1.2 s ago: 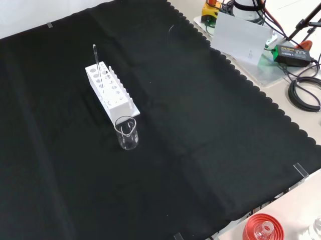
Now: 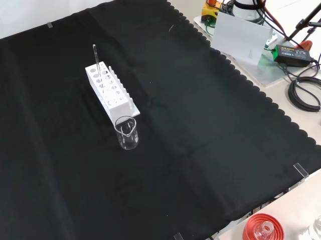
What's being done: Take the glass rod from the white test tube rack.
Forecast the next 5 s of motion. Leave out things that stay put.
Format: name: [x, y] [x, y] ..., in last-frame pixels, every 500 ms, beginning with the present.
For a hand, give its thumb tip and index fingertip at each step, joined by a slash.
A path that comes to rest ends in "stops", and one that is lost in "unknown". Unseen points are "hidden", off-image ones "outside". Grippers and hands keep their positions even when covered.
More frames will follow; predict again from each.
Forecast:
five-fingered robot hand: outside outside outside outside outside outside [126, 23]/[92, 26] [120, 28]/[86, 31] [117, 32]/[84, 36] [114, 39]/[83, 44] [110, 45]/[82, 50]

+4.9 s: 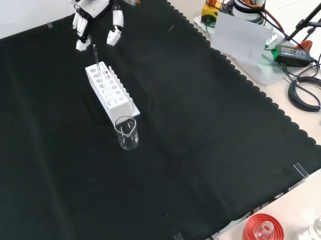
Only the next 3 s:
glass rod: [99, 71] [99, 71] [99, 71] [98, 71] [98, 70] [98, 61] [99, 51]
five-fingered robot hand: [110, 43]/[81, 49] [108, 52]/[85, 57] [104, 55]/[86, 59] [98, 54]/[88, 56] [98, 54]/[90, 56] [101, 45]/[93, 46] [105, 34]/[96, 34]

